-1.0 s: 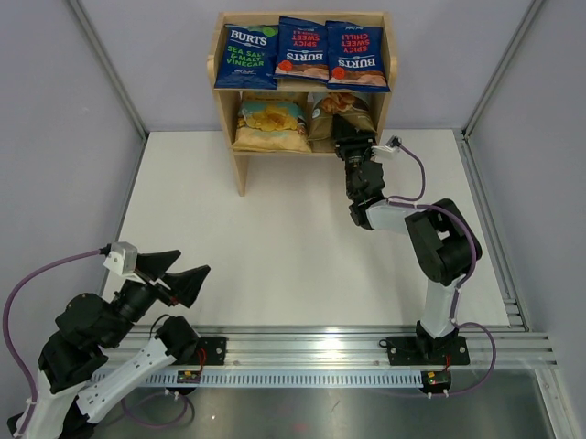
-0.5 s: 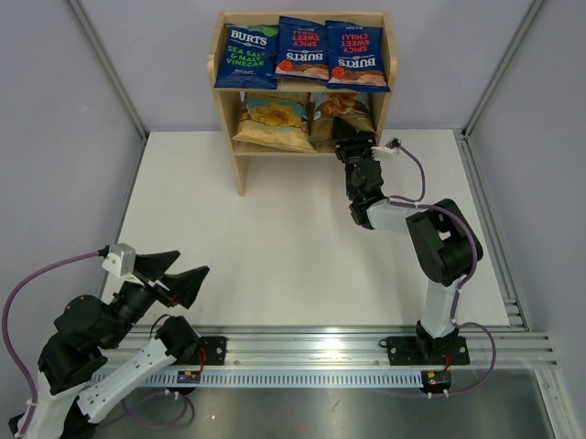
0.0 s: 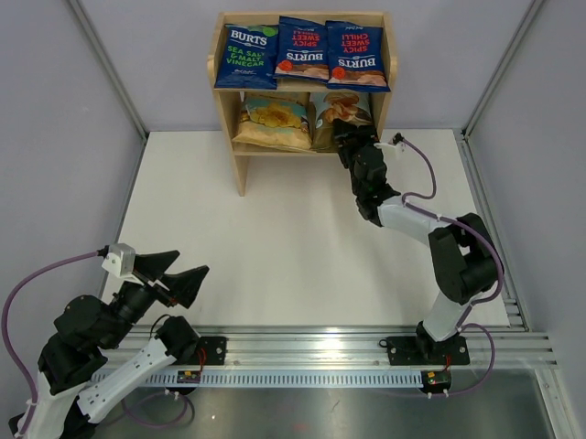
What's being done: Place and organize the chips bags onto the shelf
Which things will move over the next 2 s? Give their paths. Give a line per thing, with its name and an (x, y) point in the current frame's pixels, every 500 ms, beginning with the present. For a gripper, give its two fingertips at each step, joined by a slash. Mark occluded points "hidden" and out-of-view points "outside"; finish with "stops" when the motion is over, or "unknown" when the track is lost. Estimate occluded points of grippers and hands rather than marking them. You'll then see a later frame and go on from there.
robot's left gripper: (179, 252)/(206, 266) (175, 251)/(204, 263) (165, 248)/(200, 247) (153, 245)/(189, 238) (158, 243)/(193, 235)
robot's right gripper: (338, 121)/(345, 139) (341, 125)/(350, 149) (346, 146)/(360, 169) (362, 172)/(392, 181) (395, 211)/(431, 212)

